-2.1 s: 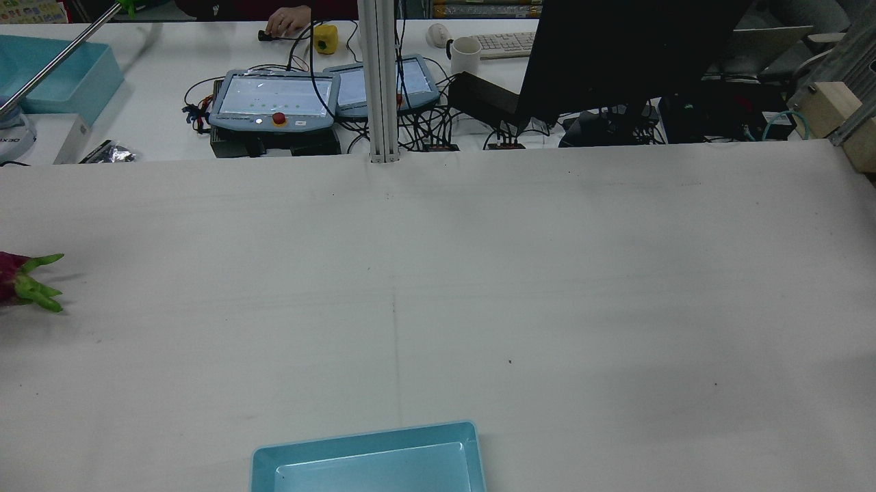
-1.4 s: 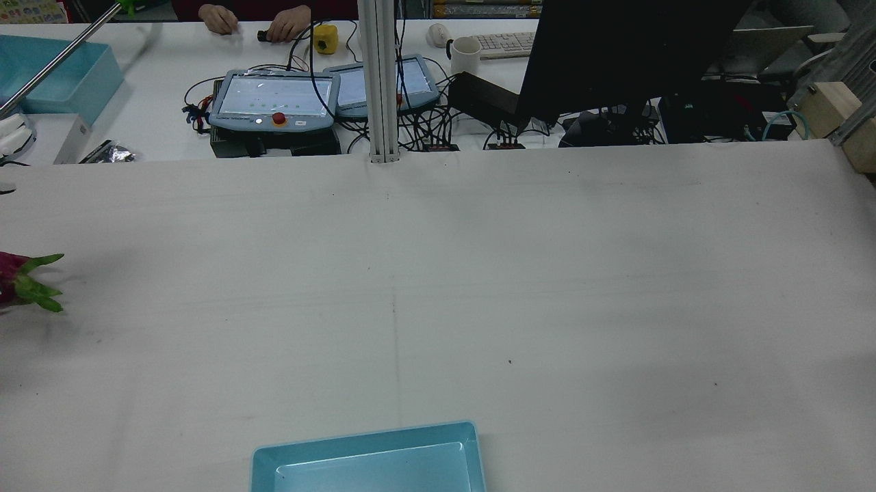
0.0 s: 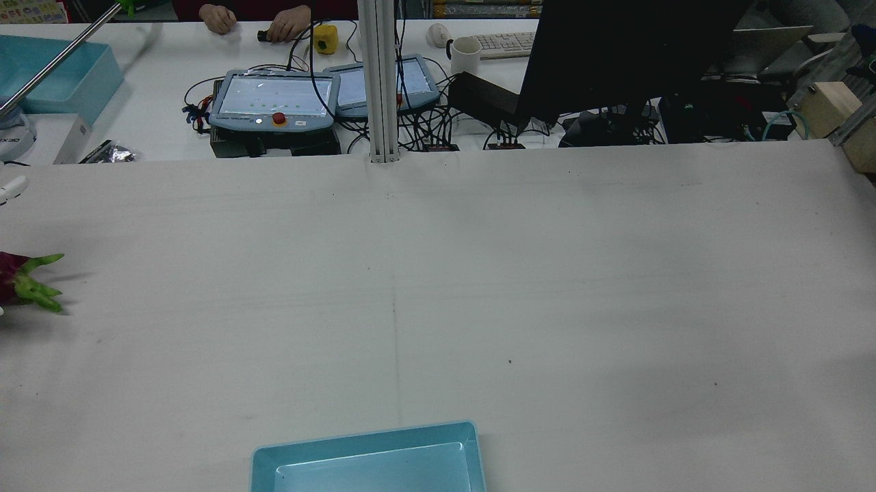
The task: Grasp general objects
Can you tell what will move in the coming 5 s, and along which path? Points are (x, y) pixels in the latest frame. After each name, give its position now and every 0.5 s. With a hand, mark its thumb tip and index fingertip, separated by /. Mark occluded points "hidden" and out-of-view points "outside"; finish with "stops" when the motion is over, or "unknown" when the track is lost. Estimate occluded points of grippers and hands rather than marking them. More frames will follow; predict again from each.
white five-fingered robot hand: (1, 312)/(26, 179) (31, 297)/(60, 176) (32, 300)/(60, 182) (20, 311)/(48, 192) (8, 325)/(35, 203) (25, 323)/(54, 204) (39, 320)/(70, 204) (37, 321)/(68, 206) (32, 323)/(62, 209) (28, 325)/(57, 212) (26, 326)/(49, 222)

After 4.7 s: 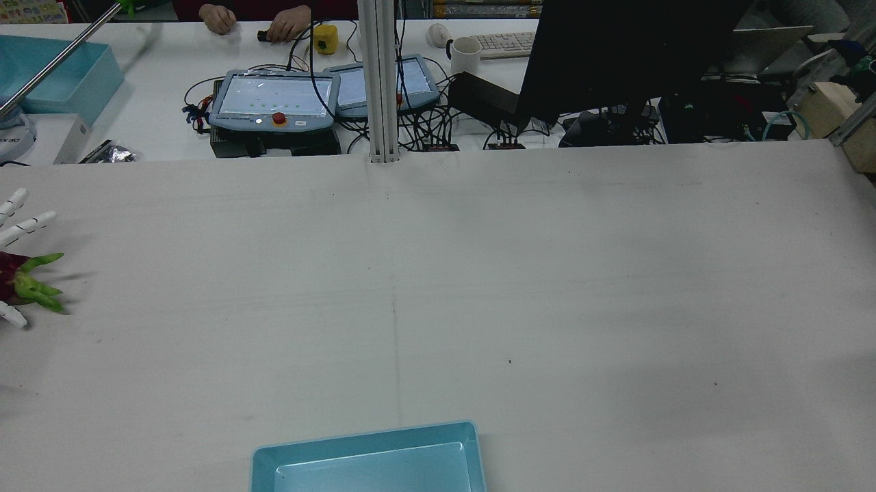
magenta dragon fruit with green leaves: (7, 279) (4, 280) (2, 281) (3, 279) (1, 276) (0, 275) hidden hidden hidden hidden (24, 383)
white five-fingered robot hand: (26, 325)/(55, 213) (25, 326)/(46, 226) (26, 322)/(37, 238) (23, 303)/(30, 245) (21, 298)/(26, 246) outside outside outside outside outside (36, 346)/(50, 348)
human hand on the left: (235, 22)/(229, 31) (235, 22)/(229, 31) (235, 22)/(229, 31) (235, 22)/(229, 31) (235, 22)/(229, 31) (235, 22)/(229, 31) (235, 22)/(229, 31) (235, 22)/(229, 31) (242, 22)/(236, 30) (250, 23)/(247, 33) (255, 25)/(253, 36)

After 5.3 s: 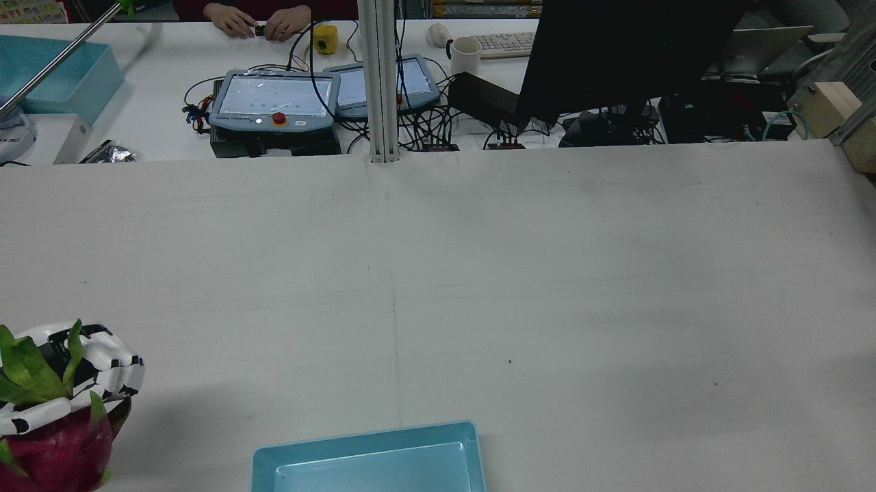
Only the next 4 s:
magenta dragon fruit with green leaves: (51, 428) (186, 485) (339, 491) (407, 491) (466, 491) (482, 491) (488, 491) hidden hidden
white five-fingered robot hand: (68, 406)/(77, 403) (200, 480)/(212, 475) (349, 491)/(370, 491) (412, 491)/(436, 491) (468, 491)/(495, 491) (482, 491)/(508, 491) (483, 491)/(547, 491) (470, 491)/(561, 482) (454, 491)/(561, 470)

